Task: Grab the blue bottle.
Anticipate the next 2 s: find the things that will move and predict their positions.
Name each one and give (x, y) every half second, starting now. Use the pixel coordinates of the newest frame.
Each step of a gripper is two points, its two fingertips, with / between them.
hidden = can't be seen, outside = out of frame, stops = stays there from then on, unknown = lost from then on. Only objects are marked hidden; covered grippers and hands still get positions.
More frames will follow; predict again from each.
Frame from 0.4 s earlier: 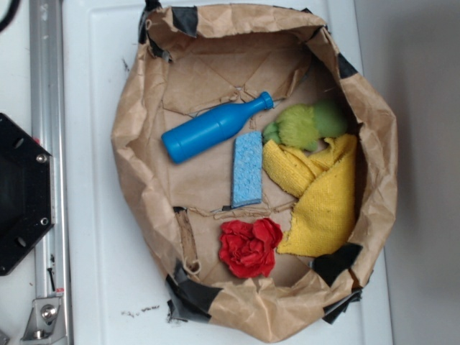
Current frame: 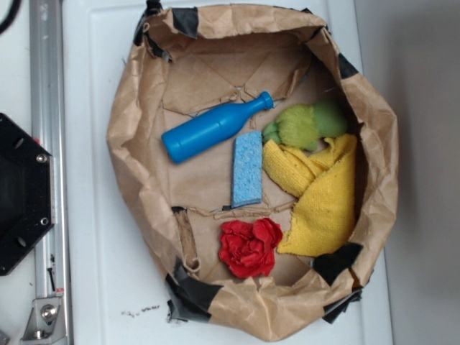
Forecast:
blue plastic bottle: (214, 129) (214, 129) (216, 130) (206, 129) (216, 109)
black robot gripper: outside (175, 102)/(171, 188) (205, 101)/(203, 168) (193, 109)/(193, 153) (188, 89)/(188, 138)

